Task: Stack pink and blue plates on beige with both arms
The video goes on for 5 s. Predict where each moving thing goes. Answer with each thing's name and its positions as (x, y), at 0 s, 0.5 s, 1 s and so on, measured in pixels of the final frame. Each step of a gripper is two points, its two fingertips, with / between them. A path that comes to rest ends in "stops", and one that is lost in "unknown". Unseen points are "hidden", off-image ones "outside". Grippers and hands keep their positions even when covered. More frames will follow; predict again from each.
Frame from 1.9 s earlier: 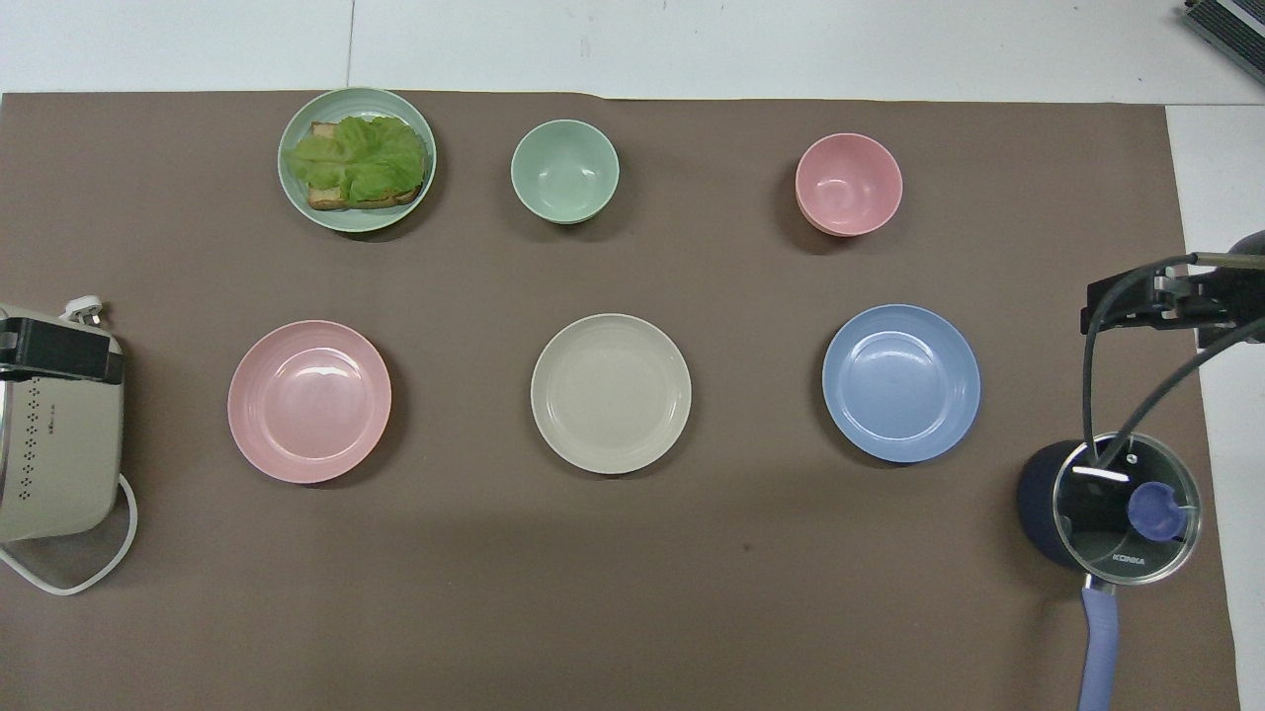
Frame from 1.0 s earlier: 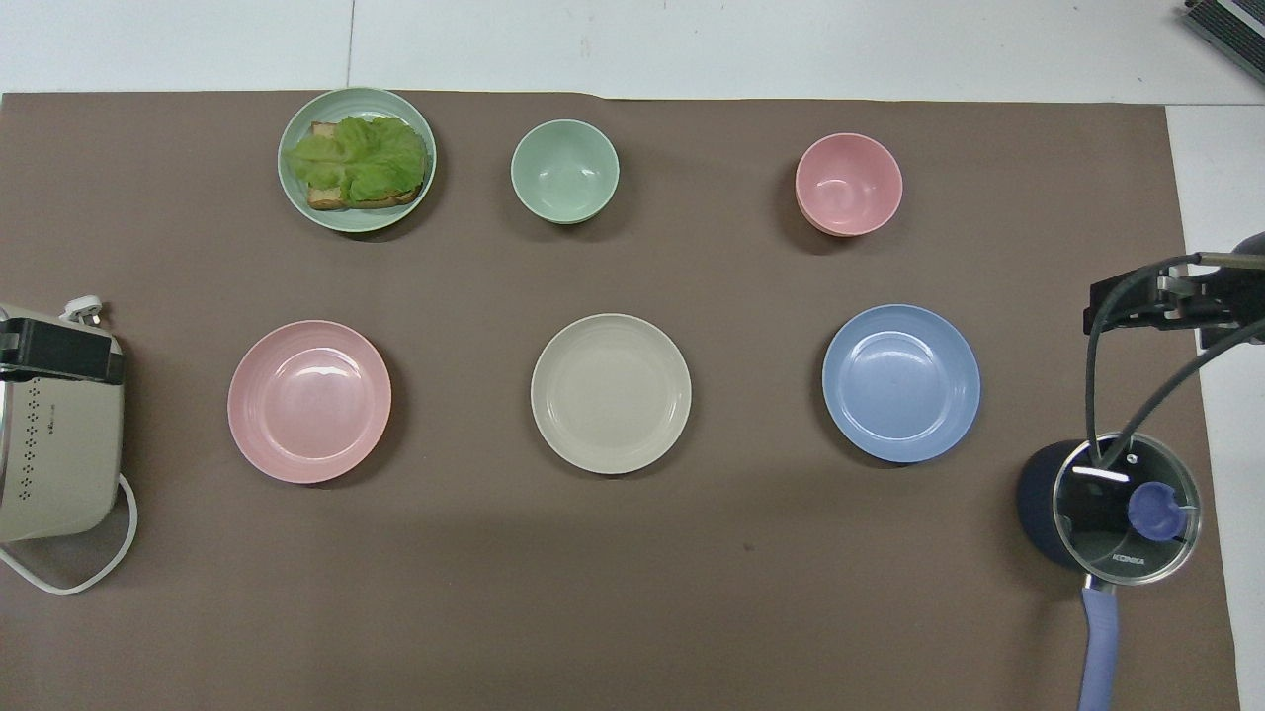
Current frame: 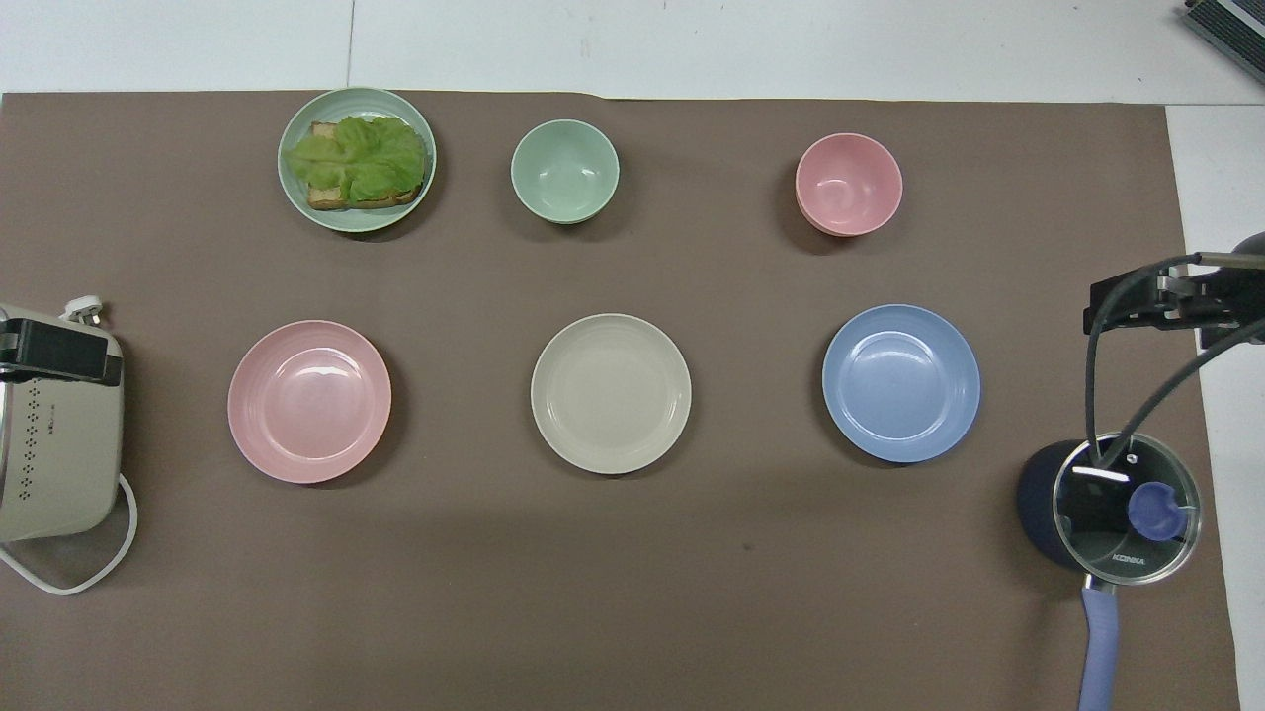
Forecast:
pink plate: (310, 401) (310, 401) (310, 401) (310, 401) (310, 401) (308, 398) (291, 366) (343, 335) (501, 335) (588, 365) (601, 386)
robot's left gripper: (103, 370)/outside (144, 372)/(38, 378) (186, 378)/(99, 391) (245, 391)/(170, 403) (267, 399)/(199, 410) (246, 399)/(226, 402) (202, 372)/(198, 372) (208, 350)/(204, 351) (426, 348)/(422, 350) (525, 396)/(521, 397) (530, 407)/(526, 408)

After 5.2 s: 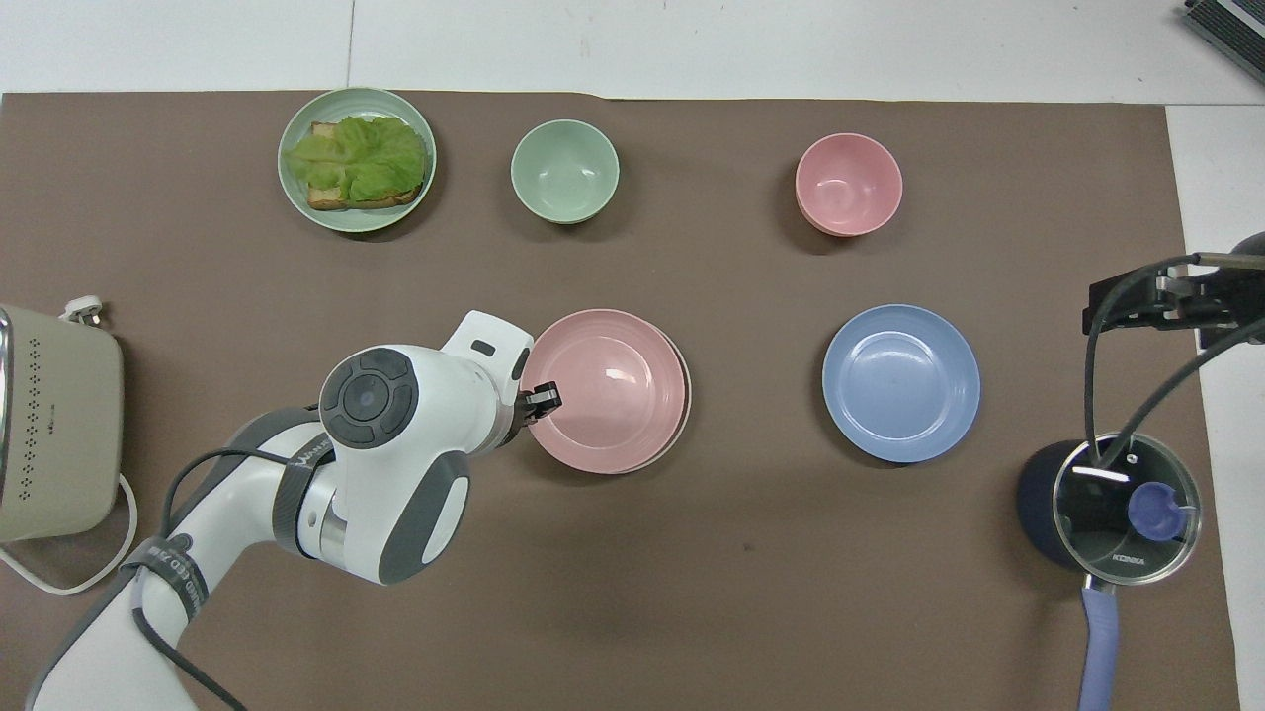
robot's left gripper: (529, 409)/(526, 410) (529, 409)/(526, 410) (531, 406)/(523, 410) (525, 371)/(473, 392) (427, 325)/(352, 352) (295, 335)/(207, 348) (198, 333)/(92, 342) (152, 344)/(40, 355) (153, 356)/(40, 366) stops
robot's right gripper: (1203, 335)/(1093, 321) (1202, 333)/(1092, 319) (1202, 332)/(1092, 319) (1202, 332)/(1092, 319) (1202, 332)/(1092, 319) (1201, 319)/(1091, 308) (1183, 309)/(1076, 297) (1101, 323)/(1013, 316) (1049, 341)/(974, 342) (1019, 361)/(950, 364) (1000, 372)/(950, 376)

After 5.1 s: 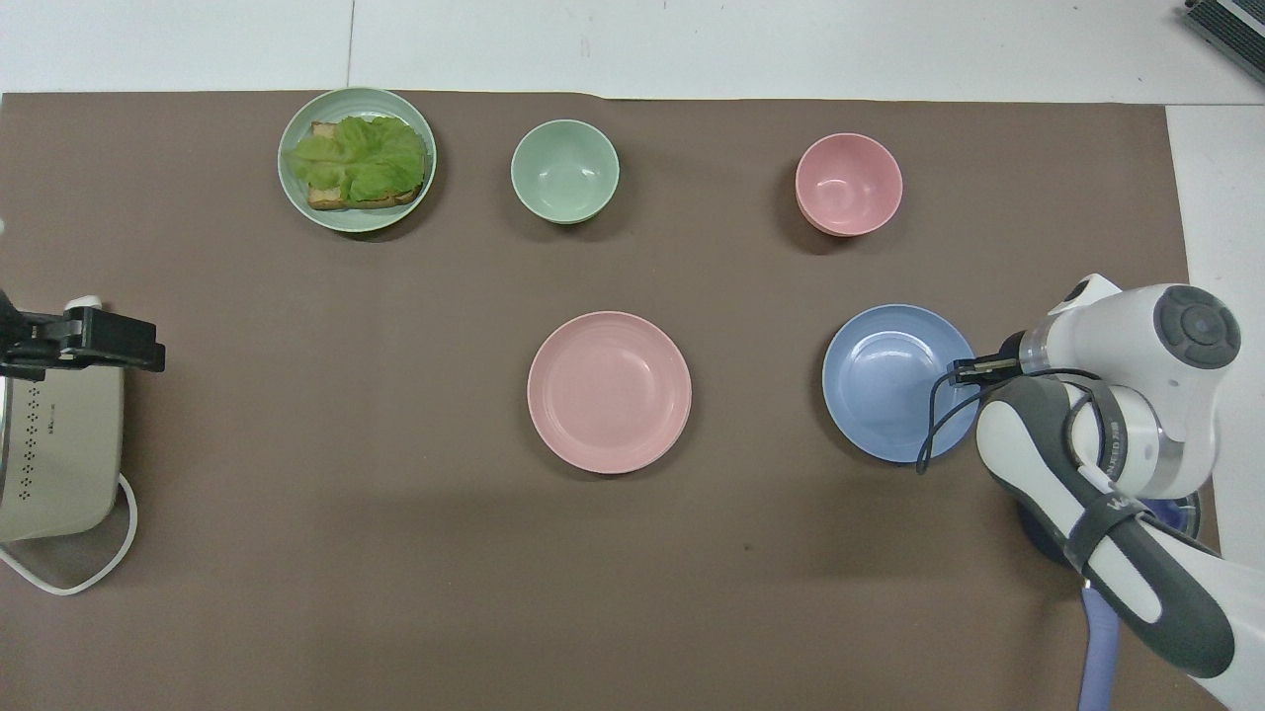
blue plate: (901, 383) (901, 383) (868, 368) (764, 352) (647, 360) (617, 385) (603, 393) stops
robot's right gripper: (992, 373)/(955, 375) (974, 375)/(966, 376) (952, 362)/(947, 362) (848, 335)/(844, 336) (727, 349)/(723, 349) (692, 379)/(688, 379) (683, 386)/(679, 386) (710, 383)/(659, 384) (802, 350)/(732, 344) (1044, 369)/(949, 364) (1161, 352)/(1045, 347)

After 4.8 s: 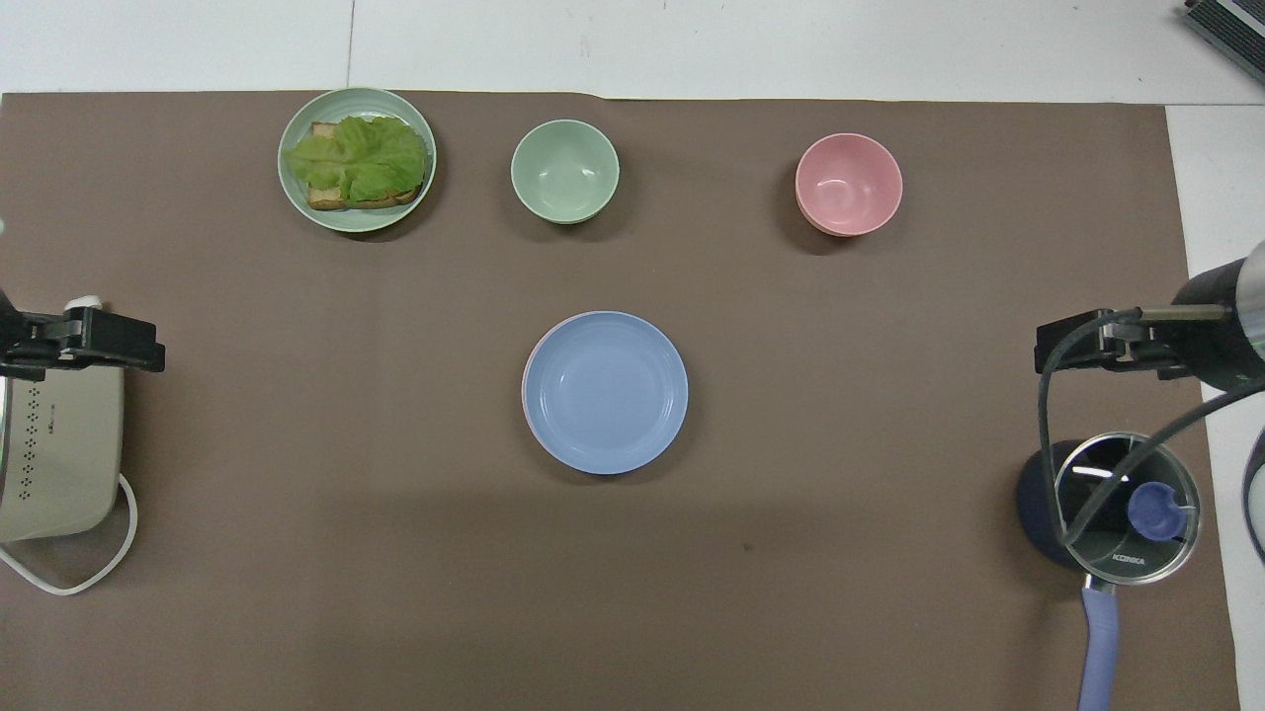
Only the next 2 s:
robot's right gripper: (1160, 364)/(1045, 358) (1154, 349)/(1041, 344) (1166, 348)/(1053, 341) (1162, 348)/(1049, 342) (1175, 348)/(1063, 340)

